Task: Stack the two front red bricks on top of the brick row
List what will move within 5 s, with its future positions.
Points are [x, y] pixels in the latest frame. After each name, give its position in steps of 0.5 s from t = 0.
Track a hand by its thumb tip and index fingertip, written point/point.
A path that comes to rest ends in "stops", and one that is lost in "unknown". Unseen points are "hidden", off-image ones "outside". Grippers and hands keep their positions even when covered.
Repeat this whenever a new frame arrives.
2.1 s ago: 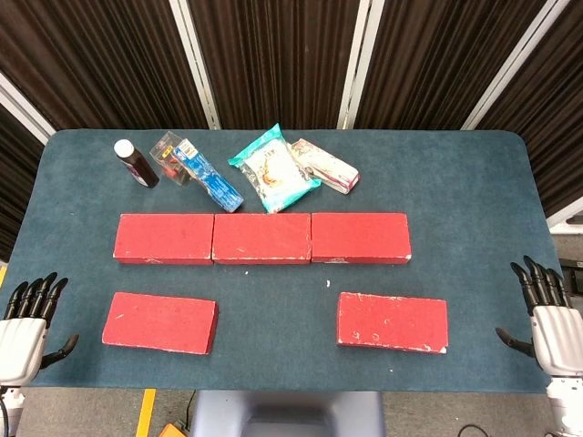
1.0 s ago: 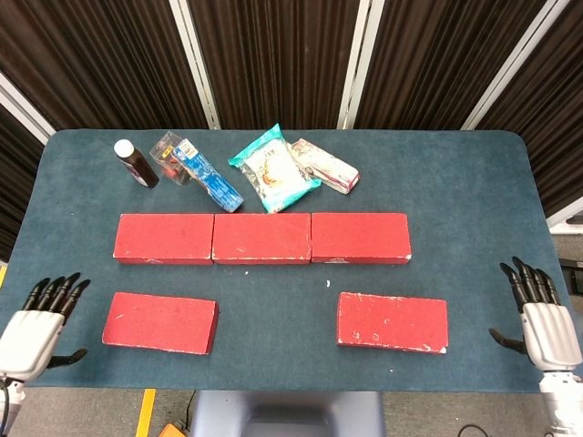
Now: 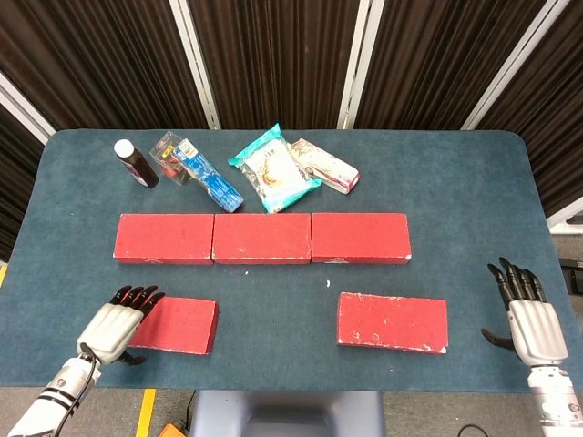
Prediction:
red brick: [160, 323] [160, 323] [160, 323] [160, 323] [160, 322] [159, 320] [159, 320] [158, 319] [146, 307] [159, 275] [192, 233]
left hand: [145, 359]/[164, 294] [157, 357]/[175, 293] [163, 356]/[180, 293] [164, 352]/[182, 290] [162, 352]/[180, 290] [157, 350]/[175, 290] [153, 350]/[171, 290] [151, 347]/[168, 289] [140, 337]/[155, 277] [155, 306]/[166, 244] [189, 264]/[198, 201]

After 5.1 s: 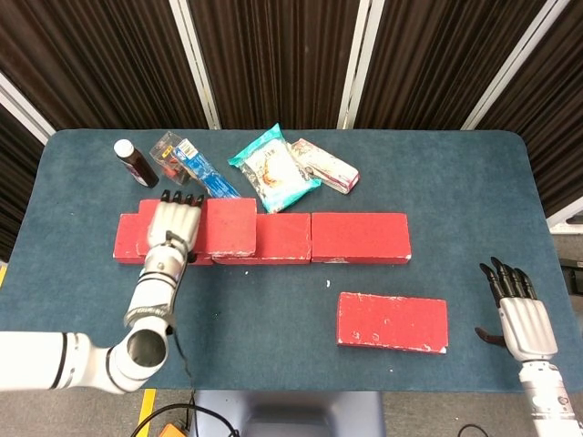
left hand: [194, 259]/[202, 196] [198, 250]/[207, 191] [200, 253]/[207, 195] [196, 255]/[202, 200] [197, 259]/[203, 204] [198, 259]/[203, 206] [195, 257]/[201, 204] [195, 258]/[202, 204] [196, 244]/[203, 186] [121, 265]/[113, 204] [69, 308]/[48, 249]
right hand: [475, 329]/[481, 264] [475, 328]/[479, 264] [474, 328]/[479, 264] [473, 328]/[477, 264] [473, 327]/[477, 263] [472, 328]/[477, 264] [471, 328]/[475, 265] [470, 329]/[473, 265] [469, 330]/[472, 266] [467, 332]/[469, 268] [458, 336]/[456, 272]

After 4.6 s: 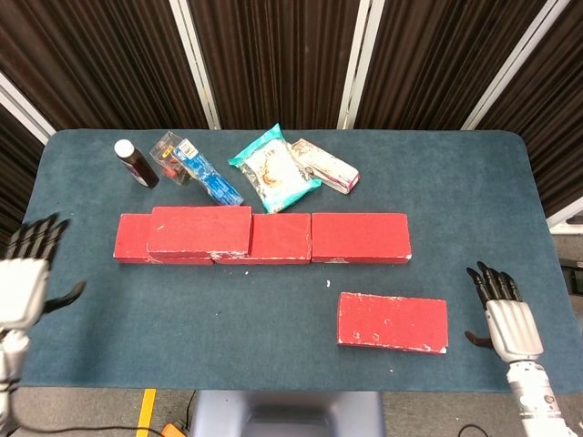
red brick: [393, 322] [393, 322] [393, 322] [393, 322] [393, 321] [392, 320] [387, 308] [372, 271] [335, 241] [326, 230] [316, 230]
left hand: [85, 282]/[68, 220] [63, 317]/[41, 259] [54, 325]/[30, 268] [50, 326]/[25, 269] [49, 326]/[22, 269] [49, 326]/[22, 270] [49, 327]/[22, 270] [48, 327]/[21, 270] [49, 327]/[22, 270] [47, 327]/[20, 270] [44, 327]/[15, 271]
right hand: [465, 332]/[467, 269] [456, 338]/[452, 274] [412, 347]/[397, 284] [394, 355]/[375, 292] [391, 353]/[375, 291] [390, 350]/[375, 289] [386, 337]/[371, 276] [372, 302]/[358, 241] [335, 270]/[318, 214] [324, 258]/[310, 201] [315, 257]/[301, 201]

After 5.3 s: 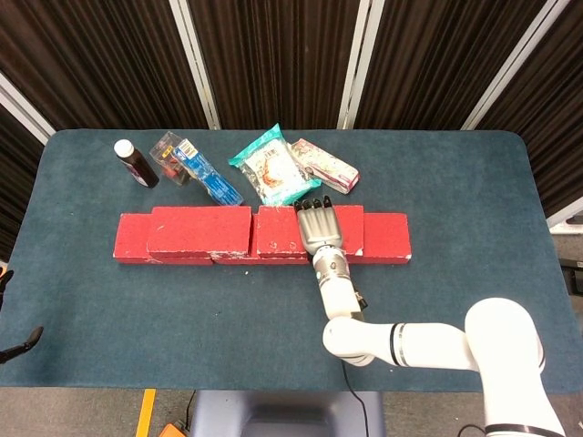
left hand: [42, 328]/[13, 271] [40, 328]/[9, 271] [39, 328]/[8, 272] [38, 328]/[6, 272] [36, 329]/[4, 272] [35, 329]/[3, 272] [35, 329]/[2, 272] [34, 329]/[1, 272] [34, 328]/[1, 272] [37, 326]/[3, 270] [38, 324]/[5, 269]
right hand: [309, 259]/[295, 203] [303, 259]/[290, 205] [302, 259]/[289, 204] [301, 258]/[289, 202] [298, 258]/[287, 203] [298, 258]/[287, 204] [297, 257]/[286, 202] [295, 257]/[283, 201] [294, 260]/[280, 201] [323, 272]/[307, 206] [407, 300]/[404, 239]

